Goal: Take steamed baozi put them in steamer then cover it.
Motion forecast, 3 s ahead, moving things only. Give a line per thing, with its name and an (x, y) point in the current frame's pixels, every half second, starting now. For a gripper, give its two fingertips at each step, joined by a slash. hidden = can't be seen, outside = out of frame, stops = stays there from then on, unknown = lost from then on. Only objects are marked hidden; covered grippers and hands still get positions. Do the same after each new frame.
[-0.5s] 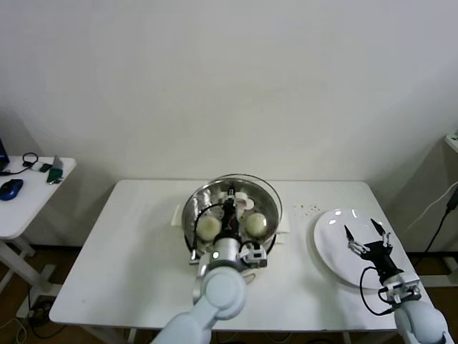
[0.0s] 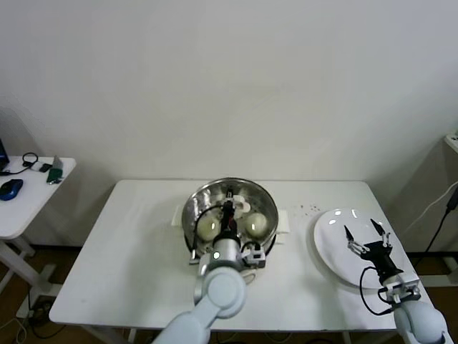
robot's left gripper: (228, 188)/(228, 190) (228, 190)/(228, 192) (228, 189)/(228, 193) (225, 185)/(227, 202) (209, 190)/(216, 212) (150, 197)/(173, 213) (112, 218)/(145, 222)

